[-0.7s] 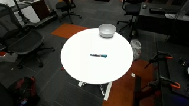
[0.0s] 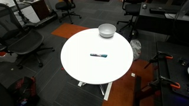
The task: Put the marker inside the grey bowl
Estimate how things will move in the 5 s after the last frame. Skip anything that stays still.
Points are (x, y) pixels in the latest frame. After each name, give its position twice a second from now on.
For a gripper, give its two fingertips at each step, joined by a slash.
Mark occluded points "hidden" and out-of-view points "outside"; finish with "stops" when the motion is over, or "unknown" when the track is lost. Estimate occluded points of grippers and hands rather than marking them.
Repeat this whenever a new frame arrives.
teal marker: (99, 55) (99, 55) (99, 55) (99, 55) (99, 55) (99, 55) (99, 55) (99, 55) (99, 53) (97, 41) (95, 28)
gripper: outside/(148, 2) (134, 6)/(135, 16) (119, 21)/(121, 31) (108, 30)/(110, 40) (103, 37)/(105, 46) (101, 44)/(102, 53) (97, 48)/(98, 56) (96, 50)/(96, 57) (95, 53)/(95, 56) (93, 48)/(93, 50) (91, 26)/(90, 28)

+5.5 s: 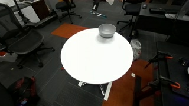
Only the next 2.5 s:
teal marker: (98, 14) (101, 17) (104, 20) (106, 24) (106, 28) (106, 32)
gripper: (95, 13)/(94, 15) (100, 12)/(99, 14) (102, 18)/(101, 19) (103, 21)/(102, 22) (104, 20)/(101, 23) (105, 19)/(101, 24)

